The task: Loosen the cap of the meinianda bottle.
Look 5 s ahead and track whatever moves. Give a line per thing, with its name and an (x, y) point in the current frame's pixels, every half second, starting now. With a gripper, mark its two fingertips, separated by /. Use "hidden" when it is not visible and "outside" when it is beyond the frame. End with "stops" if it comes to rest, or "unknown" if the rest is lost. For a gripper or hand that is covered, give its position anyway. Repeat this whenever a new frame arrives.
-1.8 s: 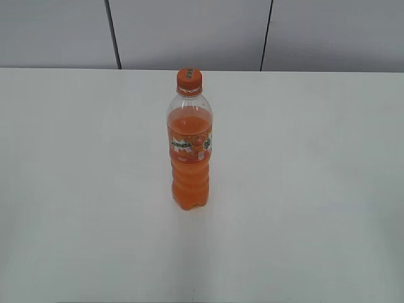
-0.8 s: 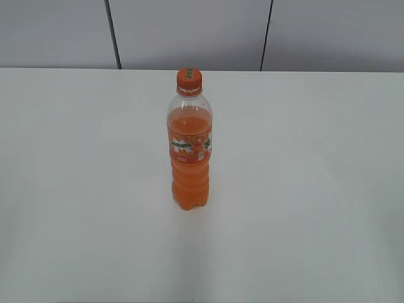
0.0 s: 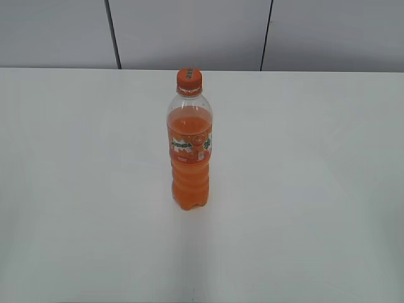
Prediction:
left gripper: outside outside outside outside outside outside (73, 109)/(35, 85) (113, 143)/(87, 113) (147, 169)/(127, 134) (179, 177)/(159, 139) (206, 179)/(189, 144)

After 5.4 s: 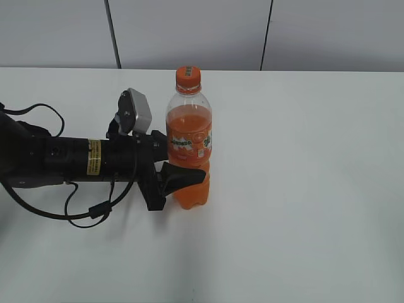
right gripper: outside outside outside outside outside outside (259, 7)/(294, 2) (228, 30)/(262, 22) (176, 68)/(209, 55) (178, 85)/(208, 71) (179, 87)/(204, 75)

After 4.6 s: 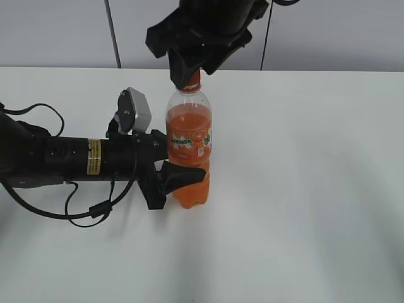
right gripper: (179, 88)/(209, 74) (179, 87)/(202, 76) (186, 88)/(193, 73) (193, 88)/(182, 70) (189, 81)/(180, 66) (187, 64)/(185, 50) (182, 53)/(201, 35) (174, 73)/(214, 52) (175, 88)/(208, 71) (181, 90)/(199, 76) (185, 91)/(190, 74)

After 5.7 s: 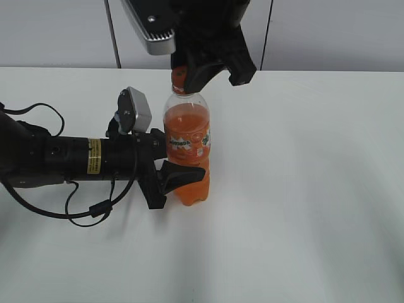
orange bottle cap: (184, 78) (186, 78) (188, 78) (189, 77) (188, 74) (189, 70) (201, 50) (261, 13) (320, 6) (347, 18) (369, 33)
right gripper: (191, 93)/(176, 72) (195, 91)/(175, 73) (199, 90)/(173, 75) (201, 88)/(172, 78) (203, 81)/(174, 81) (202, 74)/(175, 78) (215, 52)/(186, 58) (273, 21)/(247, 12) (324, 20)/(316, 3) (345, 30)/(350, 18) (361, 41)/(377, 37)

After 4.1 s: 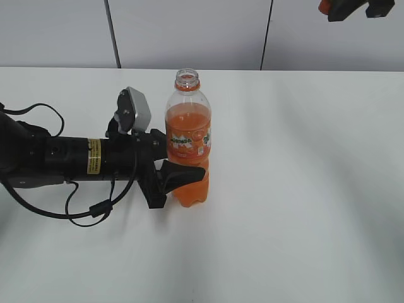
orange bottle cap: (329, 6) (351, 21) (373, 36) (373, 86) (356, 155) (351, 173) (338, 174) stops
left gripper: (204, 173)/(192, 147) (204, 173)/(192, 147) (204, 173)/(192, 147) (204, 173)/(192, 147) (204, 173)/(192, 147) (204, 173)/(192, 147) (204, 173)/(192, 147) (204, 173)/(192, 147) (204, 176)/(192, 148) (204, 192)/(191, 153) (171, 186)/(162, 154)
right gripper: (332, 21)/(327, 3) (348, 32)/(354, 22) (363, 43)/(381, 41) (360, 90)/(383, 92) (345, 158)/(365, 160) (343, 176)/(367, 178) (336, 172)/(375, 174) (345, 157)/(386, 159) (352, 153)/(394, 155) (353, 152)/(396, 153) (363, 144)/(403, 144)

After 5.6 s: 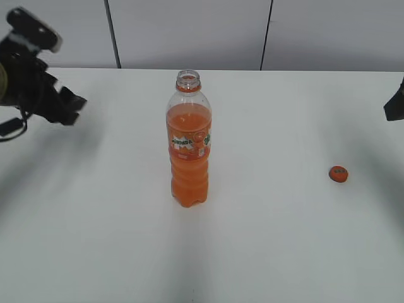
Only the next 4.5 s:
left gripper: (76, 118)/(85, 102) (9, 71)/(24, 58) outside outside outside outside outside outside outside outside

